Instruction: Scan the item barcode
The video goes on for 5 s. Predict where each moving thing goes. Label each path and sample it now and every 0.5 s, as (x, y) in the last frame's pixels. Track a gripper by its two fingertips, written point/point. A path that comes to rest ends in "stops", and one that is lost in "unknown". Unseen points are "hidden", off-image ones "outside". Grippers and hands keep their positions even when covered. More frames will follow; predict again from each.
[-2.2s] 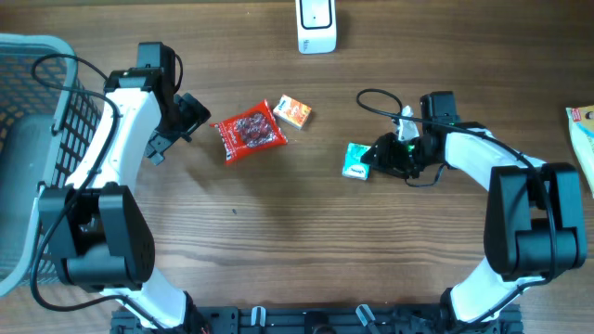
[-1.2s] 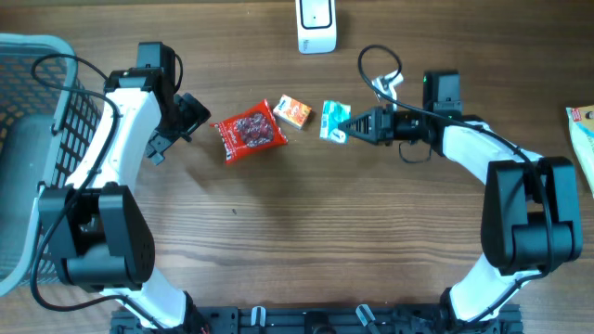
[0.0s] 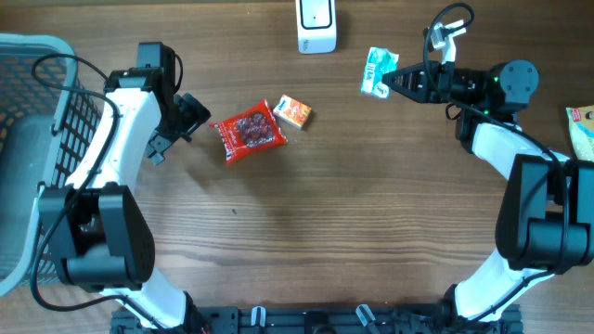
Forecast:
teal tissue pack: (379, 72) (379, 72) (373, 65) (353, 42) (325, 14) (358, 15) (527, 52) hidden (550, 127) stops
orange tissue pack: (292, 111) (292, 111) (292, 111) (292, 111) (292, 111) (292, 111) (292, 111) (292, 111) (292, 111) (291, 113) (333, 125)
robot's right gripper: (383, 79)/(383, 80) (383, 80)/(383, 80) (383, 75)/(383, 75) (358, 70)/(360, 71) outside (321, 10)/(321, 9) (542, 88)/(544, 88) (552, 128)/outside (514, 27)/(544, 60) (281, 106)/(313, 102) (340, 115)/(374, 112)

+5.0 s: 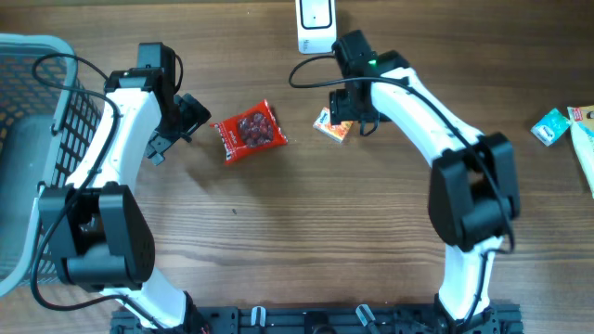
orange tissue pack: (333, 125) hidden hidden hidden (289, 157) (301, 168) (302, 170) (325, 136) (340, 98) (368, 119) (374, 126)
robot's right gripper: (340, 115)/(374, 112) (318, 142)/(334, 127) (326, 140)/(337, 130) (306, 147)/(307, 147) (305, 174)/(306, 174) (307, 161)/(337, 161) (309, 172)/(316, 173) (335, 143)/(335, 143) (351, 104)/(351, 104) (408, 67)/(406, 69) (406, 51)/(404, 62)

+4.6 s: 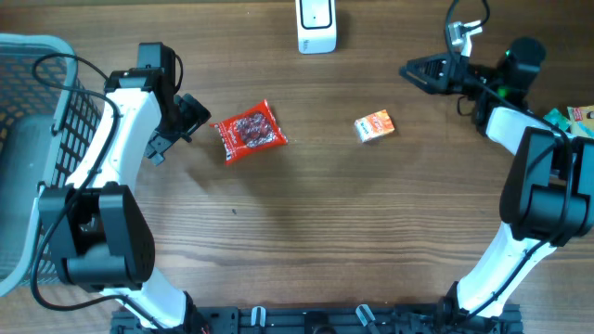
orange tissue pack: (374, 126) (374, 126) (381, 134) (397, 155) (396, 161) (374, 163) (371, 160) (371, 151) (370, 107) (366, 72) (354, 74)
robot's right gripper: (406, 66)/(400, 71) (402, 58)/(407, 72) (364, 95)/(380, 84) (385, 140)/(408, 133) (376, 162)/(417, 160) (331, 178)/(366, 188) (381, 142)/(403, 134) (373, 157)/(380, 154) (367, 135)/(367, 135) (383, 72)/(383, 73) (362, 77)/(362, 77)

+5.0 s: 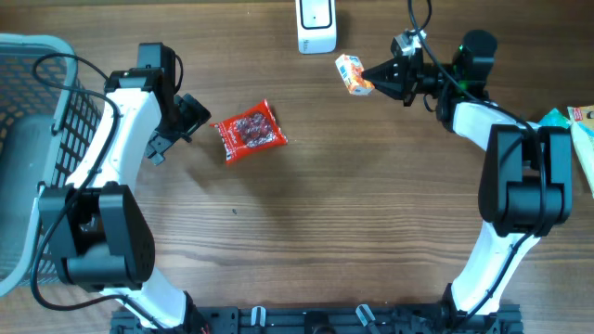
orange tissue pack: (354, 74) (317, 72) (324, 65) (337, 21) hidden (517, 71) (524, 106) (530, 130) (531, 130) (523, 125) (509, 117)
robot's right gripper: (362, 77)/(362, 77) (327, 75)/(327, 75) (335, 68)/(334, 69) (347, 26)/(347, 26) (320, 2)/(321, 2) (413, 1)/(414, 1) (534, 117)/(540, 118) (540, 59)/(552, 66) (553, 136)/(553, 137) (538, 123)/(539, 123) (467, 73)/(476, 79)

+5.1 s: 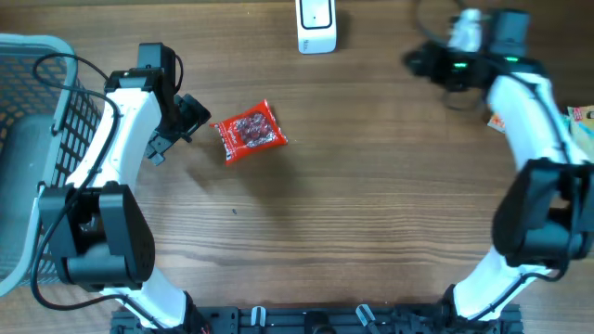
red candy bag: (250, 132) (248, 133) (253, 134) (249, 140) (310, 154) (332, 160) (339, 163) (339, 163) (353, 161) stops
robot's left gripper: (165, 154)/(199, 125) (165, 154)/(199, 125) (165, 154)/(199, 125) (165, 155)/(199, 125) (165, 155)/(199, 125) (165, 155)/(199, 125) (165, 155)/(199, 125) (276, 162)/(313, 146) (320, 172)/(353, 156) (317, 172)/(350, 151) (318, 170)/(352, 149)
robot's right gripper: (401, 60)/(421, 68) (248, 107)/(270, 106) (326, 137)/(330, 137) (243, 125)/(243, 125) (329, 135)/(331, 135) (315, 163)/(322, 163) (424, 91)/(466, 114) (425, 69)/(463, 97) (426, 69)/(463, 97) (417, 68)/(445, 98) (388, 156)/(388, 156)

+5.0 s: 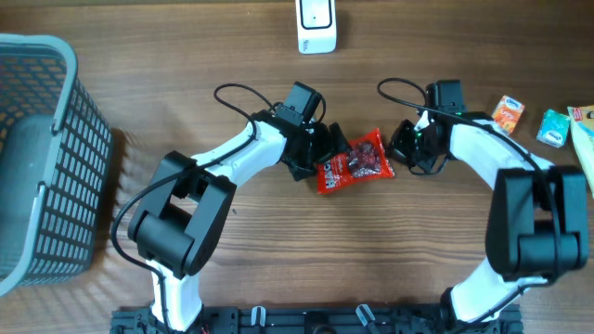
red candy bag: (353, 161) (344, 165) (298, 153) (234, 133) (266, 152) (269, 155) (277, 153) (296, 143) (324, 132) (334, 129) (334, 128)
robot's left gripper: (318, 170)/(351, 150) (321, 165)/(340, 155) (278, 145)/(278, 145) (259, 130)/(261, 130) (232, 129)/(260, 118) (175, 163)/(212, 132) (176, 171)/(213, 142) stops
robot's right gripper: (389, 155)/(390, 155) (373, 158)/(373, 158) (379, 164)/(380, 164) (378, 165)/(378, 166) (375, 143)/(388, 151) (270, 139)/(271, 139) (285, 148)/(285, 148) (286, 137)/(287, 137) (314, 124)/(317, 124) (332, 148)/(344, 152) (329, 133)/(353, 139)

